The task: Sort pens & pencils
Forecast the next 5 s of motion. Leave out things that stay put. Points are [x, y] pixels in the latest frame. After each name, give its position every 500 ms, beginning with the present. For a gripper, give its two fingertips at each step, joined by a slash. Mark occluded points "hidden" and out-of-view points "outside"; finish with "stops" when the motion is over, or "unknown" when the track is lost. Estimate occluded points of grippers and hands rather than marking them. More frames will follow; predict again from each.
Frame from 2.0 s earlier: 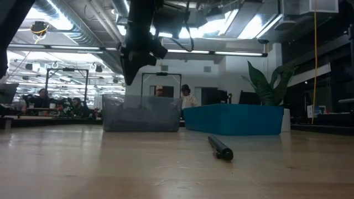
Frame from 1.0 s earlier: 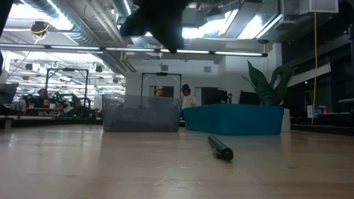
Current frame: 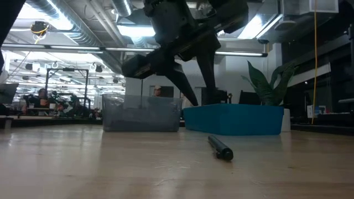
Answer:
black pen: [220, 148] [220, 148] [220, 148] [220, 148] [225, 149] [215, 149] [184, 147] [139, 144] [111, 140] [98, 136] [109, 128]
robot's left gripper: [197, 104]/[212, 98] [198, 133]/[215, 127] [213, 130]/[229, 123] [210, 148]/[228, 142] [206, 162]/[223, 157] [205, 162]/[209, 161] [176, 164]/[181, 163] [139, 161]/[145, 161] [112, 151]/[117, 153] [111, 134]/[114, 135] [124, 126]/[126, 128]

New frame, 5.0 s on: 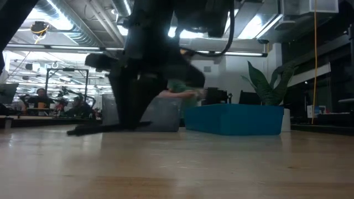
black pen: [109, 128] [118, 79] [134, 67] [142, 66] [149, 64] [156, 63] [134, 75] [133, 82] [134, 102] [135, 123] [136, 127]
robot's left gripper: [124, 126]/[126, 128] [131, 84]/[133, 84] [147, 72]/[149, 72] [152, 70]/[154, 70] [160, 55]/[162, 55] [161, 64]/[163, 64] [141, 77]/[142, 77] [138, 83]/[139, 83] [145, 87]/[146, 87] [140, 102]/[141, 102] [141, 97]/[142, 97]

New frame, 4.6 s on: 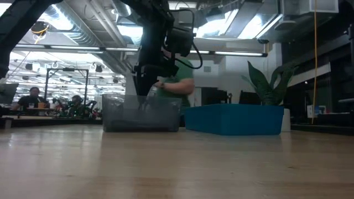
robot's left gripper: [140, 102]/[141, 102] [141, 89]/[141, 90] [138, 56]/[139, 56] [146, 10]/[147, 9] outside outside outside outside outside outside outside
robot's right gripper: [208, 2]/[210, 4] [208, 2]/[210, 4] [209, 5]/[211, 6] [208, 4]/[210, 5] outside outside outside outside outside outside outside

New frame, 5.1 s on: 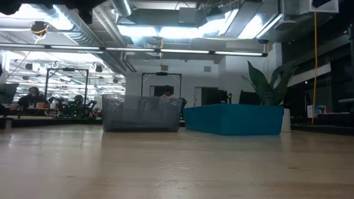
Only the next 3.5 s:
robot's left gripper: outside [121, 19]/[121, 18] [120, 27]/[120, 26] [116, 46]/[116, 45] [111, 63]/[111, 63] [112, 66]/[112, 66] stops
robot's right gripper: outside outside [299, 2]/[291, 8] [297, 10]/[290, 16] [295, 21]/[289, 26] [295, 38]/[288, 42] stops

